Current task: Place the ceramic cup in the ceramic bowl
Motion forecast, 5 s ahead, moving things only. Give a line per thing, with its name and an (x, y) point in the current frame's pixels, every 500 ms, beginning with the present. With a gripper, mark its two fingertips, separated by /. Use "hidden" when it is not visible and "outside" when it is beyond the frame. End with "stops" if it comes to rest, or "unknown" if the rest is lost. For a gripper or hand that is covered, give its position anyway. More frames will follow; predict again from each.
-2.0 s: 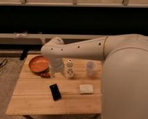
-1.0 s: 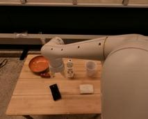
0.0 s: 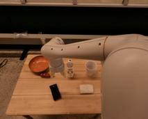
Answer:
translucent white cup: (91, 69) (91, 69) (91, 69) (91, 69) (91, 69) (91, 69) (91, 69) (91, 69) (91, 69) (91, 68) (91, 64)
robot's right gripper: (51, 78)/(65, 76) (51, 78)/(65, 76) (53, 78)/(67, 76) (65, 76)/(80, 77) (74, 74)/(88, 76) (88, 69)/(102, 72) (93, 66)/(106, 68) (94, 65)/(107, 68) (92, 67)/(104, 69) (92, 68)/(101, 70) (96, 69)/(97, 69)

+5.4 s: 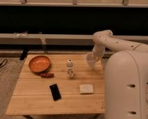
translucent white cup: (91, 60) (83, 54) (73, 49) (61, 49) (52, 51) (48, 53) (44, 56) (41, 58) (41, 61) stops
robot's right gripper: (94, 60)/(95, 60) (87, 51)/(88, 51) (76, 49)/(76, 49) (64, 49)/(65, 49) (55, 51)/(56, 50) (51, 52)/(52, 52) (46, 55)/(47, 55) (42, 58)/(47, 57) (38, 61)/(50, 57) (38, 61)/(50, 58) (37, 61)/(50, 57)

